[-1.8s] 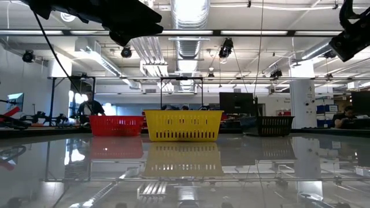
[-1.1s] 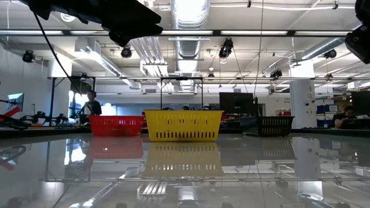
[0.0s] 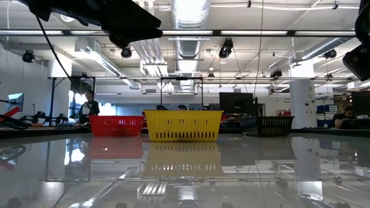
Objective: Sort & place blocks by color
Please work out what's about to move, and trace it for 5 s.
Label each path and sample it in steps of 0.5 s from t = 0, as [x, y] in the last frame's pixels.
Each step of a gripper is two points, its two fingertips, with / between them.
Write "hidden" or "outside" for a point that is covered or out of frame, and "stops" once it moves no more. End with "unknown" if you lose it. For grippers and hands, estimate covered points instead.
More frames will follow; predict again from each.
tan wooden cube: hidden [369, 115] [259, 66] [257, 82] [256, 91] hidden hidden hidden hidden hidden hidden
robot's left gripper: [160, 33]/[158, 25] [160, 33]/[158, 25] [160, 33]/[158, 25] [160, 33]/[158, 25] [160, 33]/[158, 25] [158, 37]/[157, 29] [158, 37]/[157, 29] [158, 37]/[157, 29] [158, 37]/[157, 29] [157, 40]/[155, 32] [157, 40]/[155, 32]
robot's right gripper: outside outside [261, 63]/[264, 67] [250, 71]/[254, 72] [264, 99]/[270, 99] [268, 113]/[273, 113] [266, 113]/[274, 112] [260, 94]/[267, 93] [249, 70]/[254, 72] [315, 77]/[316, 79] outside

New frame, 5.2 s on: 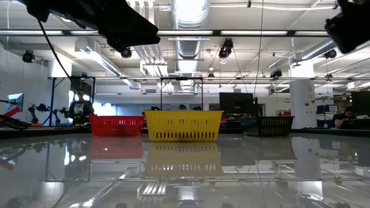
robot's left gripper: [157, 39]/[155, 32] [157, 39]/[155, 32] [159, 34]/[158, 27] [160, 33]/[158, 27] [161, 28]/[160, 21] [163, 21]/[162, 12] [168, 10]/outside outside outside outside outside
robot's right gripper: outside outside outside outside [316, 64]/[313, 72] outside outside outside outside outside outside

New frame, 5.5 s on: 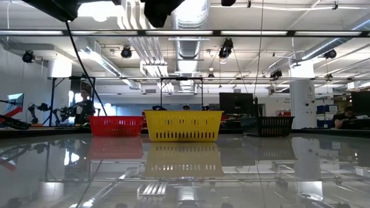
long purple block: hidden hidden [190, 18] [181, 39] [172, 60] [178, 80] [181, 92] [183, 92] [185, 93] [185, 95] hidden
robot's left gripper: outside outside [197, 17]/[200, 10] [156, 66]/[159, 64] [153, 81]/[155, 79] [177, 98]/[179, 97] [176, 102]/[178, 101] [181, 100]/[182, 99] [179, 104]/[180, 103] [181, 102]/[183, 101] [185, 91]/[187, 88]
robot's right gripper: outside outside outside outside outside outside outside outside outside outside outside/[229, 0]

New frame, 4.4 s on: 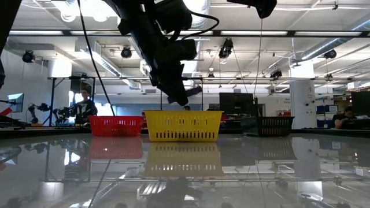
robot's left gripper: [181, 103]/[182, 101] [183, 98]/[185, 96] [189, 55]/[189, 52] [161, 44]/[157, 39] [146, 28]/[142, 23] [141, 28]/[137, 22] [141, 28]/[137, 23] [141, 28]/[137, 23] [134, 33]/[131, 30] [117, 43]/[114, 40] [106, 42]/[102, 38]
robot's right gripper: outside outside outside/[232, 7] [231, 14]/[237, 20] [237, 25]/[245, 25] [235, 29]/[238, 28] [234, 40]/[234, 40] [231, 38]/[231, 38] [242, 32]/[242, 32] [257, 25]/[257, 25] [265, 25]/[265, 25]

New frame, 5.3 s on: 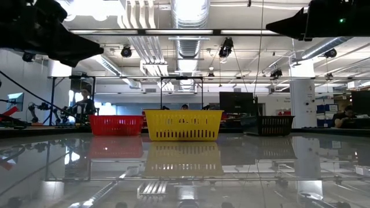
robot's left gripper: [101, 49]/[98, 46] [93, 50]/[90, 47] [90, 54]/[87, 50] [90, 55]/[87, 51] [90, 63]/[87, 59] [91, 64]/[88, 60] [92, 73]/[89, 70] [94, 77]/[91, 74] [94, 81]/[90, 83] [94, 87]/[89, 89] [94, 88]/[89, 90]
robot's right gripper: [267, 26]/[267, 26] [270, 28]/[270, 28] [276, 29]/[276, 29] [284, 33]/[284, 33] [291, 37]/[291, 37] [290, 48]/[290, 48] [289, 62]/[289, 62] stops

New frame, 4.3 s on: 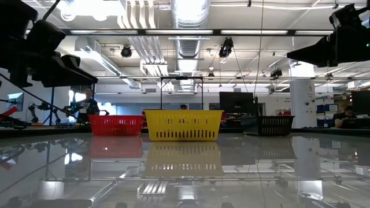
robot's left gripper: [94, 85]/[90, 87] [94, 88]/[89, 90] [96, 82]/[92, 84] [100, 72]/[97, 72] [100, 73]/[97, 74] [100, 77]/[96, 78] [100, 83]/[96, 84] [99, 91]/[95, 93] [97, 104]/[92, 107] [92, 118]/[87, 123] [91, 106]/[86, 110]

